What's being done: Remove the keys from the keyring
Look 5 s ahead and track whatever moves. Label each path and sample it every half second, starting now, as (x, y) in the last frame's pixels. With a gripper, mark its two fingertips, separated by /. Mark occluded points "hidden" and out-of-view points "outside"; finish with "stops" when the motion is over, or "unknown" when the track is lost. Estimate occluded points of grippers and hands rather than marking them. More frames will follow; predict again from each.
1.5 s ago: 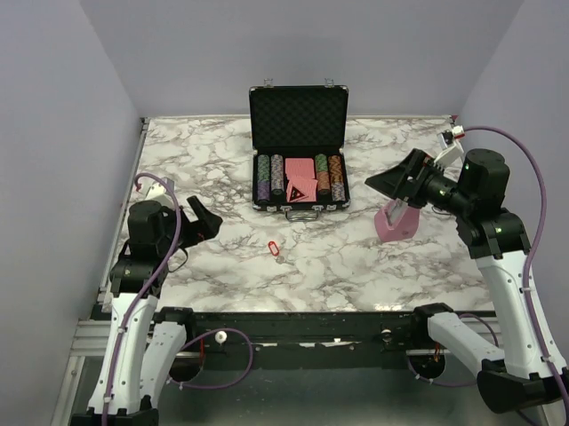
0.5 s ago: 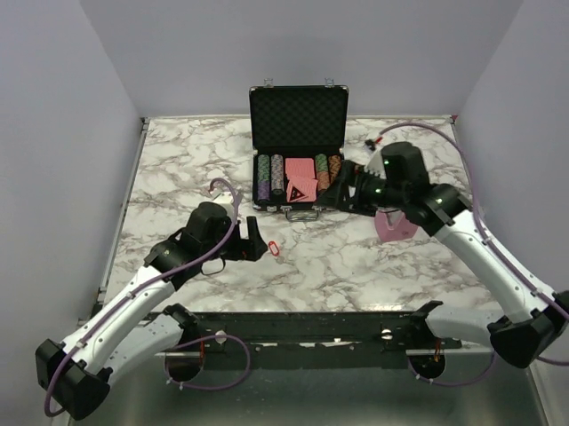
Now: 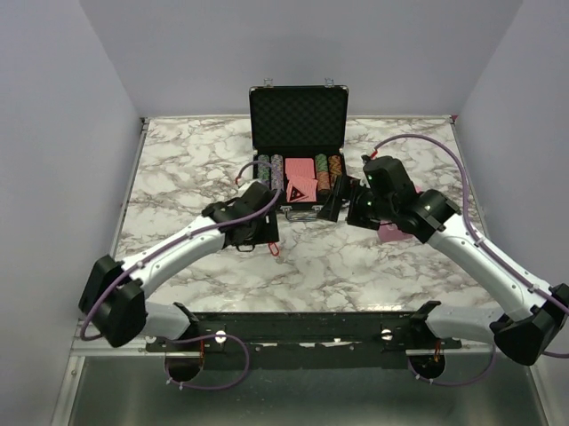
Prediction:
red key tag with ring: (274, 248) (274, 248) (274, 248) (273, 248) (271, 248) (267, 247) hidden (271, 219) (274, 216) (277, 212) (277, 212)
silver key: (284, 260) (283, 260) (282, 260) (280, 260) (276, 259) (269, 256) (269, 245) (273, 234) (280, 233) stops
robot's left gripper: (250, 240)/(274, 237) (259, 249)/(280, 247) (265, 248)/(281, 247) (271, 249)/(274, 249) (271, 249)/(271, 249) (268, 246)/(268, 246) (270, 233)/(270, 233) (272, 219)/(272, 219) (276, 217)/(276, 217) (279, 214)/(279, 214) (279, 213)/(279, 213)
robot's right gripper: (320, 214)/(348, 220) (328, 218)/(356, 225) (328, 221)/(356, 227) (327, 222)/(355, 228) (328, 222)/(356, 228) (326, 224)/(353, 231) (318, 225)/(337, 229) (312, 218)/(323, 216) (305, 217)/(312, 210) (297, 224)/(300, 217) (288, 230)/(289, 222)

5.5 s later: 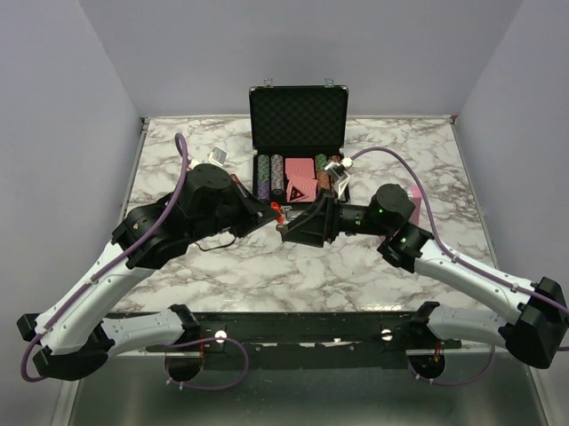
red key tag with ring: (277, 212) (277, 212) (276, 213) (275, 212) (274, 217) (277, 238) (280, 254) (279, 263) (278, 264) stops
silver key: (282, 230) (280, 231) (279, 233) (278, 238) (276, 239) (283, 250) (292, 263) (294, 270) stops
robot's left gripper: (278, 213)/(278, 213) (277, 213)/(277, 213) (276, 214)/(276, 214) (276, 214)/(276, 214) (274, 215)/(274, 215) (247, 213)/(270, 208) (255, 234)/(267, 247) (277, 244)/(283, 258) (283, 247)/(286, 254) (286, 252)/(288, 257) (287, 256)/(288, 261)
robot's right gripper: (282, 235)/(283, 228) (281, 232)/(281, 226) (280, 229)/(280, 225) (277, 226)/(277, 225) (276, 227)/(276, 227) (278, 234)/(278, 234) (287, 254)/(287, 254) (288, 258)/(288, 258) stops

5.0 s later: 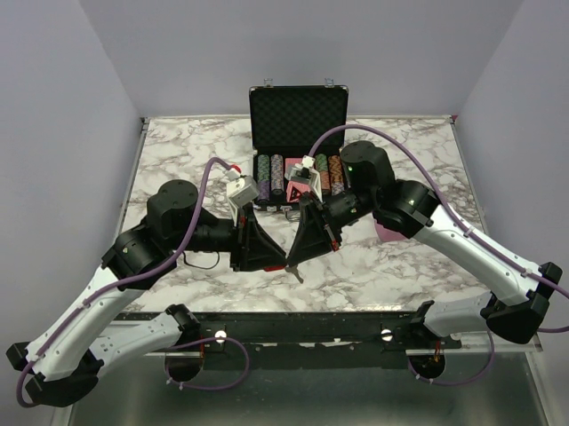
red key tag with ring: (275, 267) (276, 257) (276, 256) hidden hidden hidden (271, 225) (269, 224) (269, 223) (268, 222) (268, 236)
silver key: (294, 272) (294, 271) (293, 269) (292, 263) (293, 248) (293, 237) (292, 232) (291, 230) (292, 230) (291, 230) (284, 234)
robot's left gripper: (287, 256)/(288, 261) (287, 258)/(289, 267) (288, 264)/(288, 264) (288, 259)/(288, 259) (289, 246)/(289, 246) (286, 236)/(286, 236) (284, 229)/(284, 229) (283, 226)/(283, 226) (283, 225)/(283, 225) (277, 219)/(287, 230) (238, 205)/(252, 215)
robot's right gripper: (288, 262)/(288, 262) (286, 260)/(286, 260) (285, 259)/(285, 259) (284, 257)/(282, 252) (280, 244)/(278, 230) (280, 223)/(281, 212) (280, 221)/(282, 213) (281, 222)/(282, 216) (281, 218)/(281, 218) (280, 219)/(280, 219) (277, 226)/(277, 226)

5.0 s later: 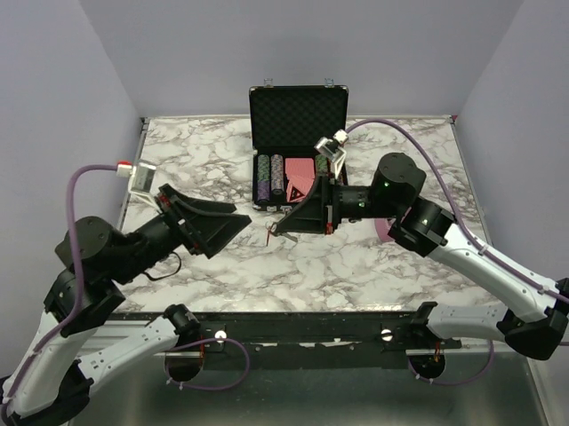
red key tag with ring: (269, 236) (254, 235) (252, 236) (252, 237) (252, 237) (252, 237) (251, 237) (251, 232) (249, 227) (252, 226) (257, 235)
silver key: (284, 234) (270, 233) (268, 234) (268, 234) (268, 234) (268, 234) (271, 234) (271, 231) (269, 225) (271, 224) (275, 229)
robot's left gripper: (237, 205)/(251, 215) (230, 205)/(244, 207) (230, 207)/(240, 209) (243, 213)/(249, 219) (254, 216)/(257, 219) (258, 218)/(259, 219) (261, 219)/(261, 219) (264, 212)/(264, 212) (259, 205)/(259, 205) (253, 203)/(261, 207) (239, 193)/(252, 210)
robot's right gripper: (277, 226)/(277, 226) (263, 227)/(263, 227) (261, 225)/(261, 225) (259, 226)/(259, 226) (260, 228)/(260, 228) (260, 228)/(260, 228) (260, 228)/(260, 228) (260, 222)/(260, 222) (258, 215)/(258, 215) (262, 211)/(262, 211) (265, 214)/(265, 214)

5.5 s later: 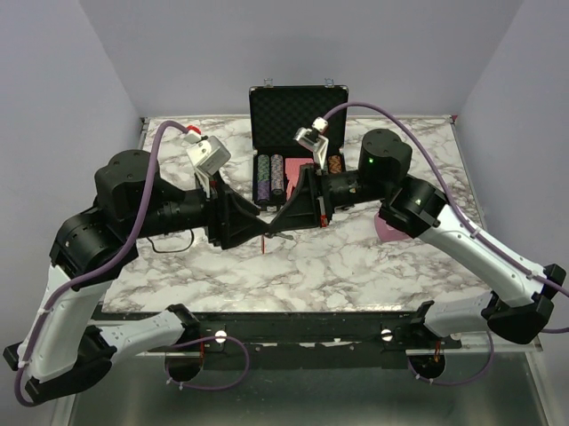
red key tag with ring: (263, 244) (264, 244) (264, 245) (265, 246) (265, 250) (268, 248) (265, 238) (260, 228) (263, 230) (275, 242) (288, 270)
silver key: (279, 235) (280, 237) (280, 239) (281, 241) (284, 244) (285, 241) (284, 232) (282, 222) (279, 218) (274, 221) (273, 225)
robot's left gripper: (261, 211)/(269, 225) (267, 219)/(271, 227) (268, 226)/(270, 231) (270, 232)/(270, 233) (274, 236)/(274, 236) (277, 231)/(277, 231) (275, 220)/(275, 220) (273, 206)/(273, 206) (270, 197)/(270, 197) (272, 193)/(276, 195) (257, 191)/(266, 195)
robot's right gripper: (270, 227)/(270, 227) (272, 233)/(272, 233) (271, 234)/(271, 234) (271, 234)/(271, 234) (272, 237)/(272, 237) (274, 235)/(274, 235) (272, 224)/(272, 224) (271, 212)/(271, 212) (269, 205)/(269, 205) (265, 212)/(265, 212) (266, 216)/(266, 216)

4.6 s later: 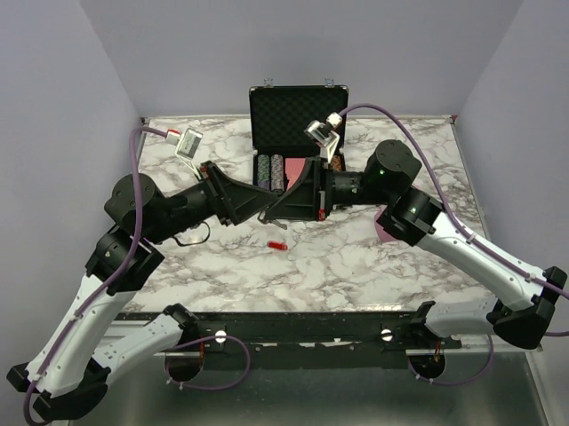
red key tag with ring: (277, 245) (288, 270) stops
silver key: (273, 222) (274, 226) (279, 234) (279, 234) (277, 233) (275, 230) (264, 226) (260, 246) (262, 256) (269, 266) (276, 272)
robot's left gripper: (271, 192)/(277, 195) (251, 196)/(262, 201) (251, 222)/(265, 229) (265, 225)/(272, 233) (269, 228)/(272, 232) (271, 230)/(271, 230) (262, 223)/(262, 223) (257, 248)/(257, 248) (259, 254)/(259, 254) (241, 235)/(263, 230) (196, 233)/(224, 231)
robot's right gripper: (265, 212)/(265, 212) (268, 218)/(268, 218) (272, 226)/(272, 226) (270, 226)/(270, 226) (268, 226)/(268, 226) (269, 225)/(269, 225) (270, 225)/(285, 224) (291, 242)/(312, 244) (299, 251)/(320, 254) (299, 250)/(321, 253) (302, 239)/(325, 241)

